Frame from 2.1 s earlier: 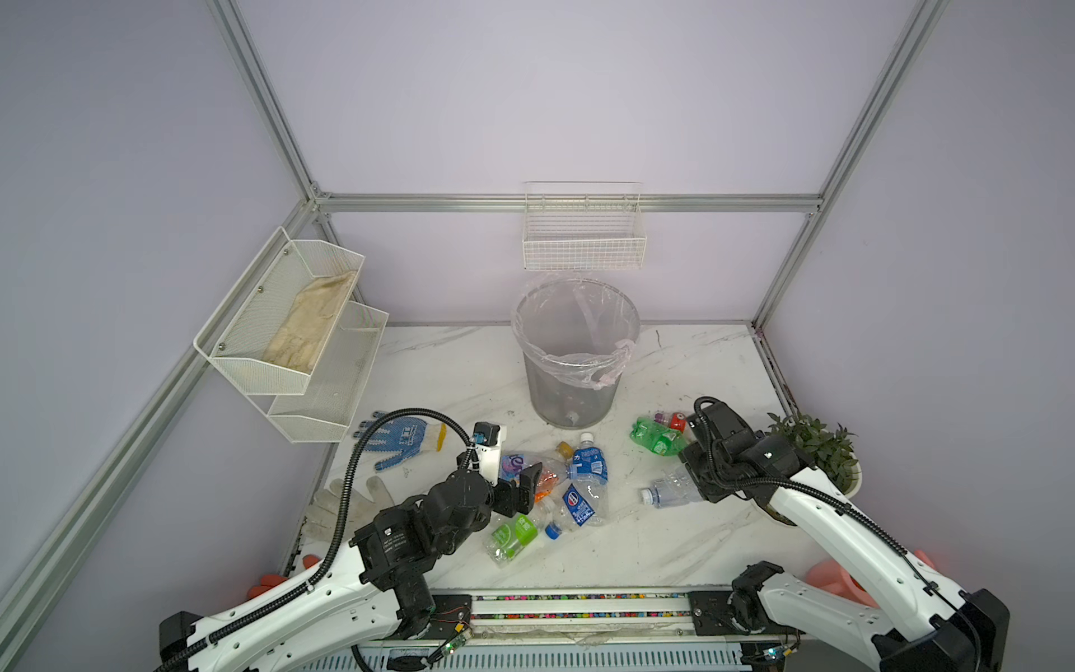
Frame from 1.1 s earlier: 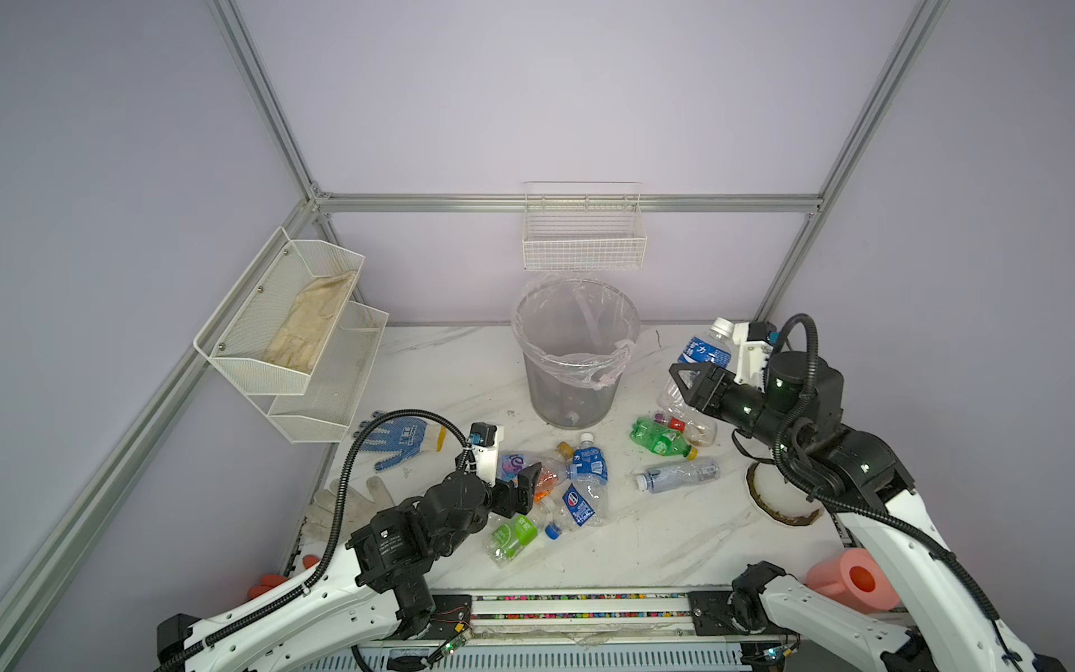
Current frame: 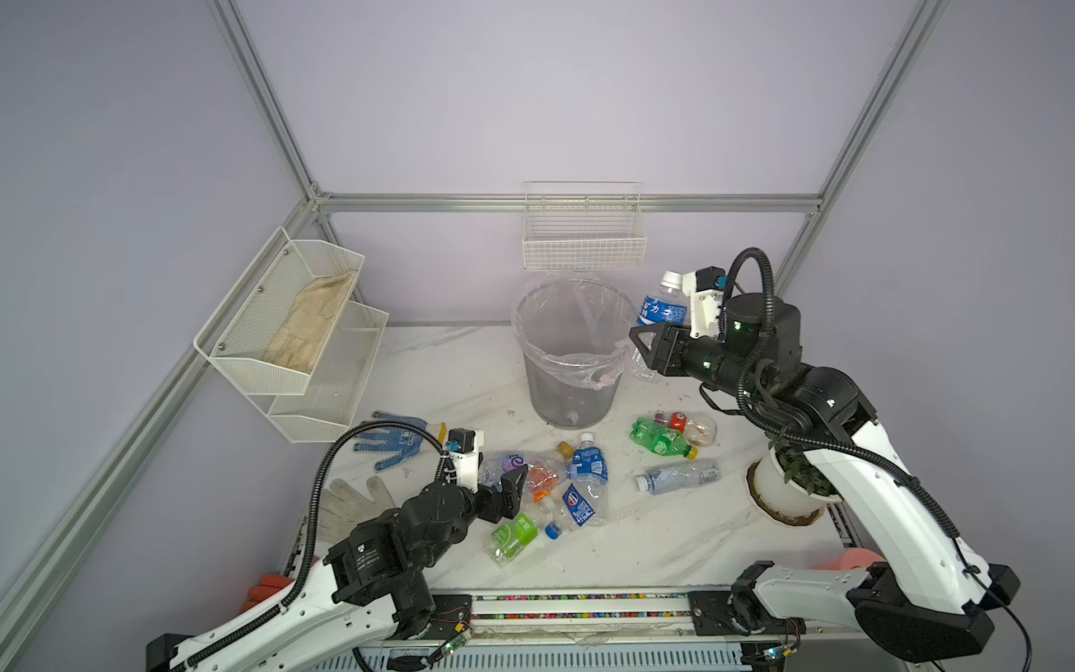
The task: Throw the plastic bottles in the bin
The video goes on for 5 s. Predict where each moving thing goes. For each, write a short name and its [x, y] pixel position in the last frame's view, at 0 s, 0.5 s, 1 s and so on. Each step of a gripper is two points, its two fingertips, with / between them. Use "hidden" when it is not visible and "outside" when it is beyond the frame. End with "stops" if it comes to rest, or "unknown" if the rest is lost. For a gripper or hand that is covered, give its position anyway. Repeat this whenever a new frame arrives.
blue-label bottle with white cap: [658, 323] [605, 305] hidden hidden hidden hidden hidden hidden hidden hidden hidden
robot's left gripper: [485, 456]/[527, 467] [478, 460]/[520, 471] [477, 466]/[519, 478] [484, 471]/[526, 483] [495, 481]/[537, 495] [504, 496]/[545, 508] [503, 510]/[544, 522] [506, 516]/[548, 527] [508, 523]/[549, 535] [512, 532]/[540, 541] [511, 537]/[532, 545]
robot's right gripper: [631, 332]/[652, 334] [584, 311]/[607, 313] [561, 322]/[609, 324] [576, 335]/[623, 336] [582, 345]/[627, 345] [582, 355]/[627, 354] [586, 364]/[630, 363] [588, 374]/[631, 373] [592, 379]/[635, 378] stops

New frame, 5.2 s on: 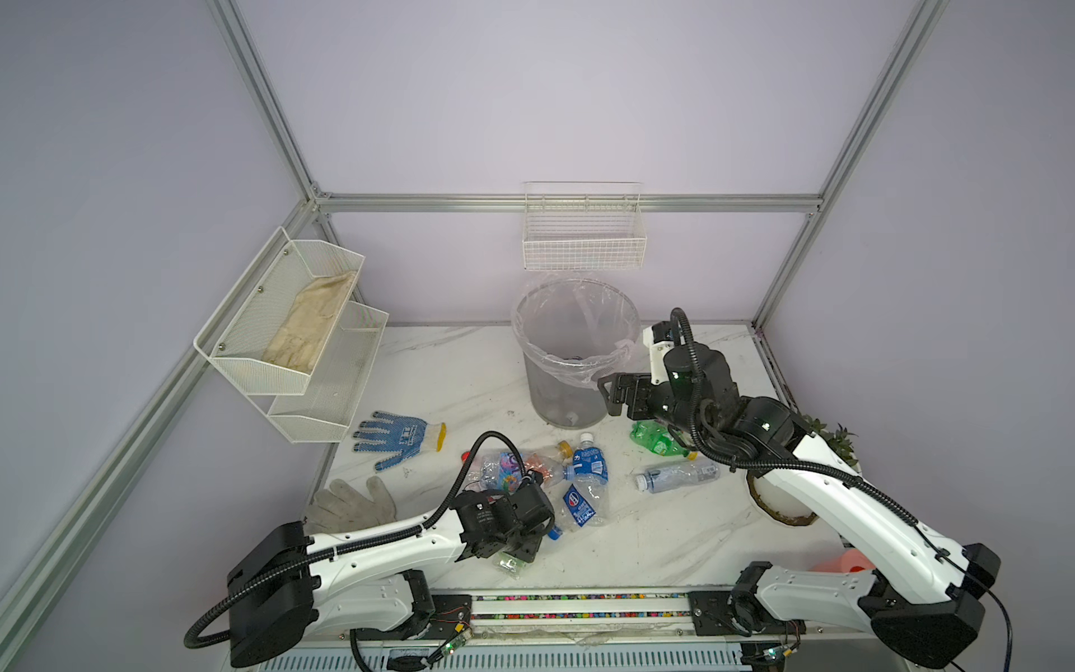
lime-label bottle: [522, 543] [527, 530] [533, 502] [544, 450] [555, 397] [565, 351] [576, 312] [589, 288] [590, 336] [590, 351] [590, 351]
robot's left gripper: [517, 532]/[537, 540] [527, 519]/[547, 529] [534, 490]/[554, 500] [537, 445]/[559, 457] [546, 383]/[570, 398] [556, 345]/[582, 360] [564, 312]/[588, 324] [579, 291]/[601, 301] [556, 279]/[605, 295] [540, 297]/[594, 319] [520, 340]/[572, 365]
robot's right gripper: [599, 383]/[642, 382] [600, 383]/[643, 382] [603, 389]/[646, 389] [606, 395]/[649, 394] [611, 406]/[653, 405] [615, 413]/[658, 413] [619, 423]/[661, 423] [623, 428]/[665, 428] [626, 427]/[668, 429] [611, 438]/[651, 437] [598, 459]/[634, 459]

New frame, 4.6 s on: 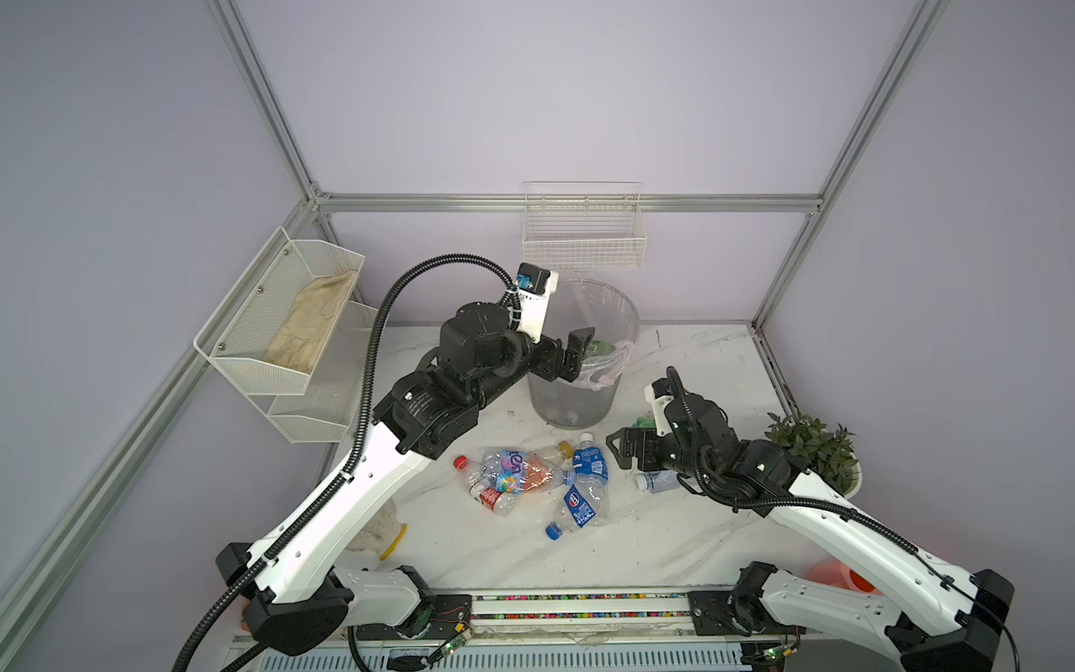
Pepsi bottle with blue cap: [576, 507] [576, 507] [576, 507] [574, 507] [570, 507] [566, 499] [569, 477] [576, 435] [586, 377] [599, 344] [601, 307]
clear bottle with light blue cap: [517, 465] [517, 465] [517, 465] [517, 465] [518, 466] [519, 472] [534, 496] stops
red-label bottle with red cap: [484, 486] [484, 486] [484, 486] [484, 486] [484, 487] [487, 489] [487, 489] [472, 477] [465, 472] stops
robot's left gripper: [540, 307]/[592, 330] [515, 351]/[566, 375] [497, 402]/[545, 418] [489, 428]/[534, 436] [489, 438]/[534, 445] [490, 442]/[534, 448] [489, 444]/[533, 450] [489, 456]/[532, 461] [490, 468]/[533, 472] stops
robot's right gripper: [607, 441]/[647, 439] [596, 465]/[632, 466] [575, 488]/[611, 487] [565, 501]/[602, 500] [572, 498]/[592, 497] [575, 489]/[593, 489] [581, 466]/[599, 466] [589, 426]/[609, 424] [604, 365]/[626, 363] [627, 332]/[650, 331] [614, 306]/[641, 307]

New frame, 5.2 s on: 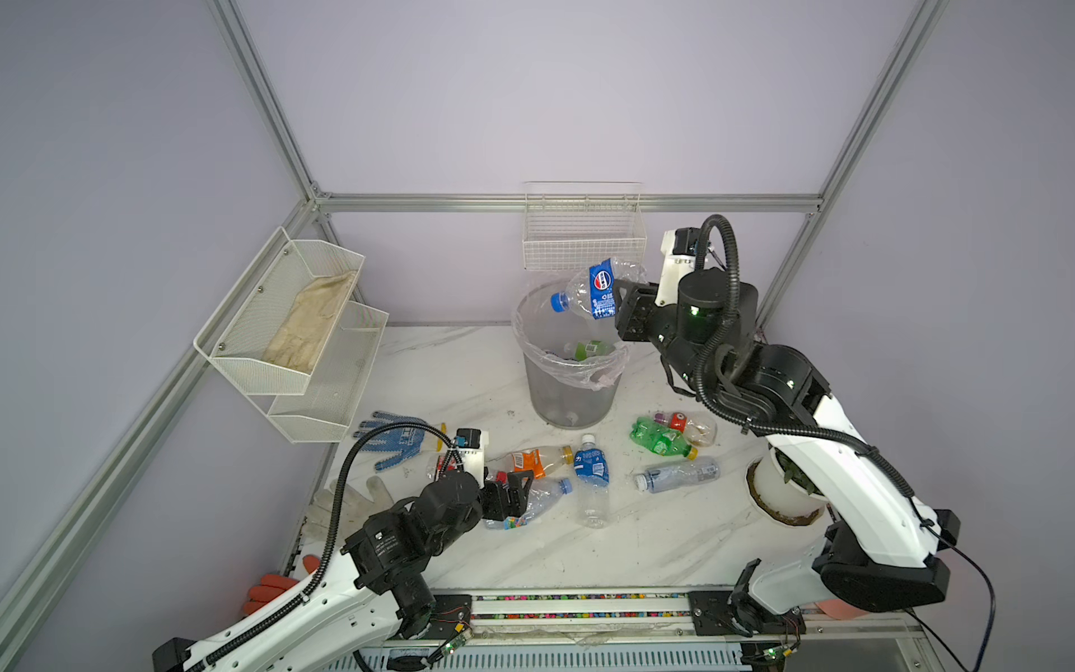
Pepsi bottle with blue cap: [598, 291] [582, 323] [571, 350] stops
robot's left gripper: [489, 470]/[532, 474] [486, 473]/[528, 477] [486, 476]/[529, 480] [493, 482]/[536, 487] [495, 486]/[539, 492] [495, 496]/[538, 505] [505, 505]/[547, 515] [516, 514]/[553, 527] [536, 517]/[554, 523] [536, 516]/[550, 521] [533, 503]/[546, 508]
robot's right gripper: [614, 284]/[641, 286] [581, 293]/[628, 297] [603, 307]/[650, 309] [610, 341]/[655, 341] [614, 370]/[656, 370] [617, 387]/[658, 388] [619, 393]/[660, 394] stops

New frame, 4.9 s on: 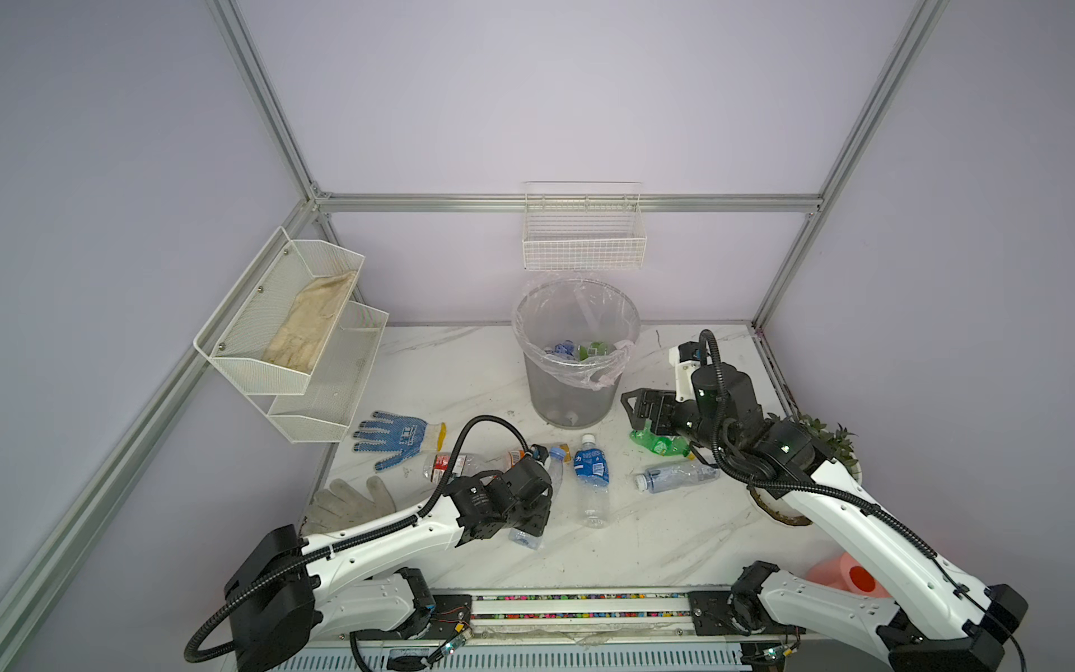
clear bottle with light blue cap: [537, 497] [542, 471] [541, 444] [547, 405] [556, 364] [573, 324] [578, 297] [573, 270] [568, 303] [563, 336] [590, 331]
robot's left gripper: [533, 506]/[546, 511] [536, 480]/[549, 485] [535, 453]/[548, 459] [537, 419]/[551, 427] [547, 376]/[562, 385] [564, 335]/[580, 345] [569, 309]/[586, 319] [564, 285]/[581, 294] [570, 281]/[586, 288] [554, 287]/[599, 302] [530, 277]/[581, 292]
robot's right gripper: [623, 397]/[664, 400] [623, 401]/[664, 403] [624, 405]/[665, 408] [627, 413]/[667, 417] [626, 425]/[666, 429] stops

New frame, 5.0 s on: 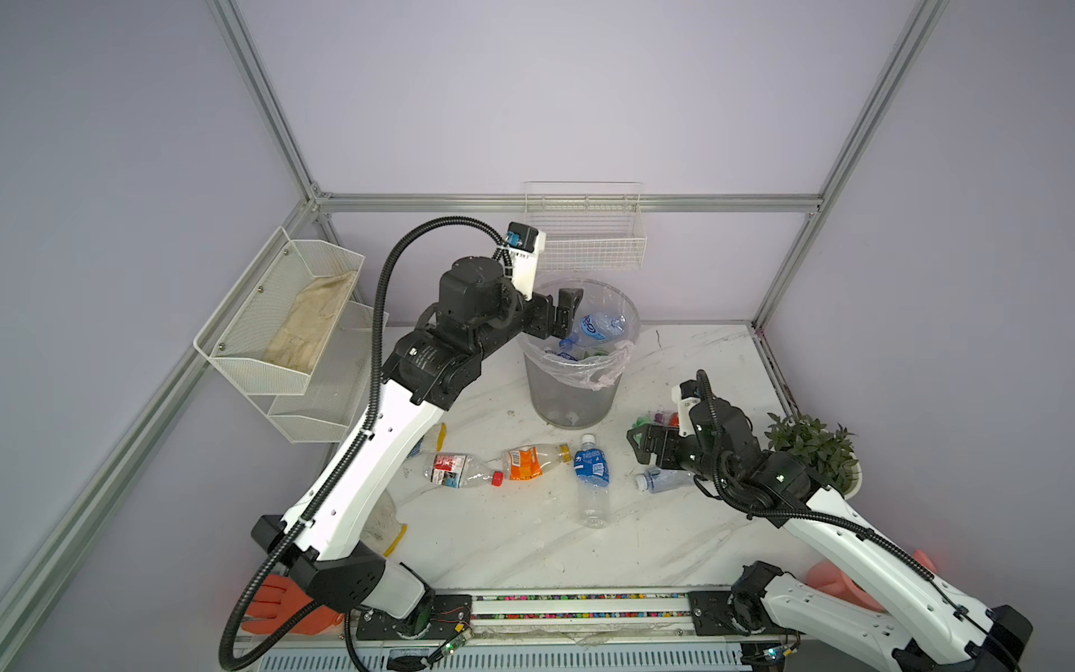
robot's left gripper: [530, 277]/[581, 292] [498, 347]/[547, 362] [483, 436]/[527, 444] [487, 468]/[529, 475] [488, 481]/[531, 486] [487, 485]/[530, 491] [486, 499]/[529, 504] [485, 509]/[526, 514] stops
robot's right gripper: [629, 433]/[668, 438] [623, 436]/[662, 440] [607, 430]/[646, 434] [569, 437]/[608, 437] [564, 435]/[603, 434] [565, 430]/[604, 430] [570, 437]/[611, 435] [555, 458]/[596, 451] [570, 464]/[612, 459] [575, 485]/[617, 482] [580, 492]/[617, 490]

